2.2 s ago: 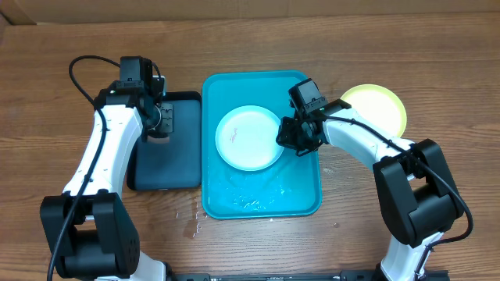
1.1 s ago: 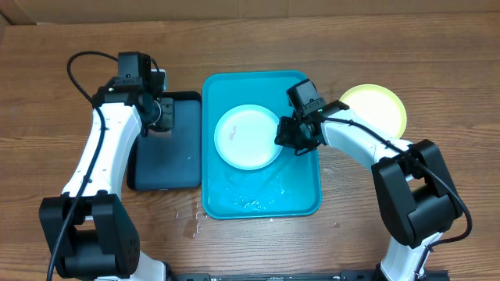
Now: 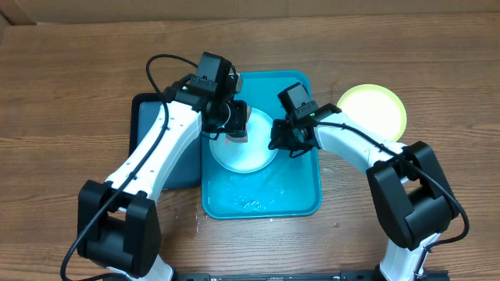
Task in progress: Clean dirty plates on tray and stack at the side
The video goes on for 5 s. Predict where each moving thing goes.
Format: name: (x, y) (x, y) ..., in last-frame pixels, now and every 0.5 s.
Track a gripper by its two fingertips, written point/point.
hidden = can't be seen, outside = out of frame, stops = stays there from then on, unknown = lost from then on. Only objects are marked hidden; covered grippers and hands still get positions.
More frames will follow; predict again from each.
green and pink sponge: (239, 126) (232, 133) (226, 139) (234, 143) (240, 146) (230, 145) (230, 148) (237, 143) (235, 141) (233, 147) (239, 142)
robot's left gripper: (239, 122)/(239, 122) (231, 126)/(232, 126) (226, 135)/(227, 135) (229, 143)/(229, 143) (246, 140)/(246, 140) (230, 141)/(230, 141) (232, 144)/(233, 144) (245, 143)/(245, 143) (232, 137)/(232, 137) (232, 145)/(232, 145) (249, 138)/(249, 138)

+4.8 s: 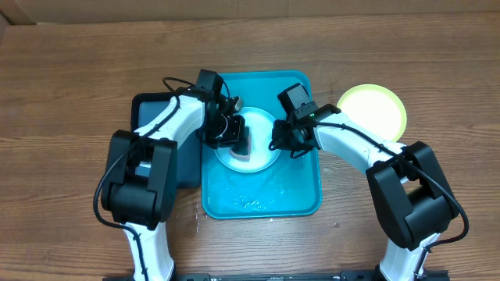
green and pink sponge: (241, 145) (235, 137) (240, 138) (242, 141) (230, 149) (230, 146) (233, 136) (239, 140) (245, 144) (194, 149) (167, 165)
robot's left gripper: (247, 144)/(247, 144) (237, 136)/(237, 136) (230, 143)/(231, 143) (248, 139)/(248, 139) (229, 147)/(229, 147) (236, 146)/(236, 146) (228, 136)/(228, 136) (228, 147)/(229, 146) (245, 143)/(245, 143) (185, 138)/(185, 138) (166, 168)/(167, 168)

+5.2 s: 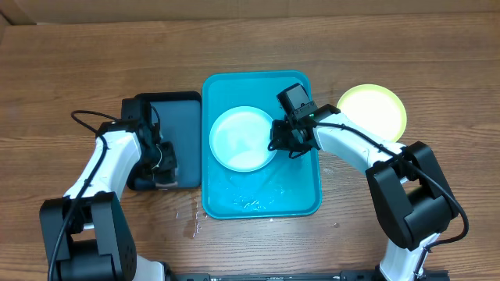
light blue plate: (243, 139) (244, 139) (245, 140) (248, 116) (207, 110) (182, 99) (153, 82) (140, 73) (131, 68) (137, 80) (173, 100)
robot's left gripper: (160, 173)/(170, 170) (140, 115)/(158, 108) (82, 130)/(115, 102) stops
robot's right gripper: (273, 142)/(282, 143) (274, 138)/(282, 139) (277, 139)/(277, 139) (283, 116)/(283, 116) (246, 108)/(246, 108) (223, 93)/(223, 93) (197, 71)/(197, 71) (167, 56)/(167, 56) (162, 59)/(162, 59) (172, 75)/(172, 75) (212, 98)/(212, 98)

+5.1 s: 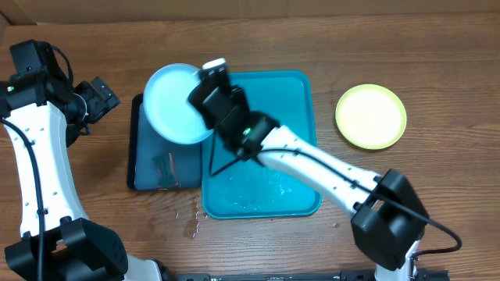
light blue plate: (180, 104) (252, 99) (325, 95) (369, 98) (370, 110) (370, 117) stops
robot's right gripper: (222, 92)/(222, 92) (327, 67)/(327, 67) (405, 92)/(405, 92) (399, 123)/(399, 124) (398, 131)/(400, 133) (376, 123)/(399, 141) (290, 126)/(315, 131) (206, 150)/(231, 141) (197, 126)/(213, 119) (194, 138)/(212, 130) (204, 132)/(227, 124)

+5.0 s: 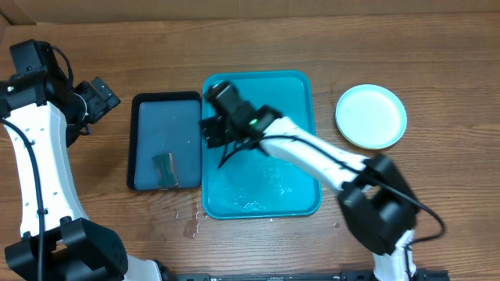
robot's right gripper: (204, 132)/(227, 124) (279, 110)/(311, 110) (297, 116)/(331, 113) (299, 115)/(336, 111) stops

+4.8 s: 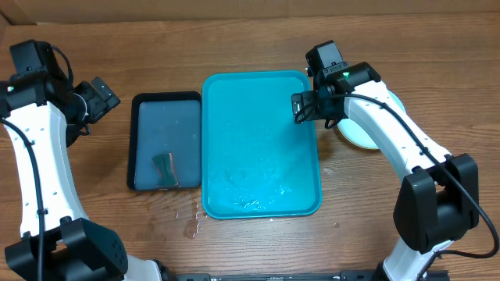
robot's right gripper: (299, 115)/(336, 111) (310, 92)/(353, 89) (363, 76)/(419, 72) (426, 114)/(480, 119) (419, 136)/(460, 138) (410, 148)/(450, 143) (385, 149)/(426, 148) (369, 158)/(408, 158) (380, 153)/(421, 156) (375, 156)/(418, 157) (373, 156)/(416, 157)

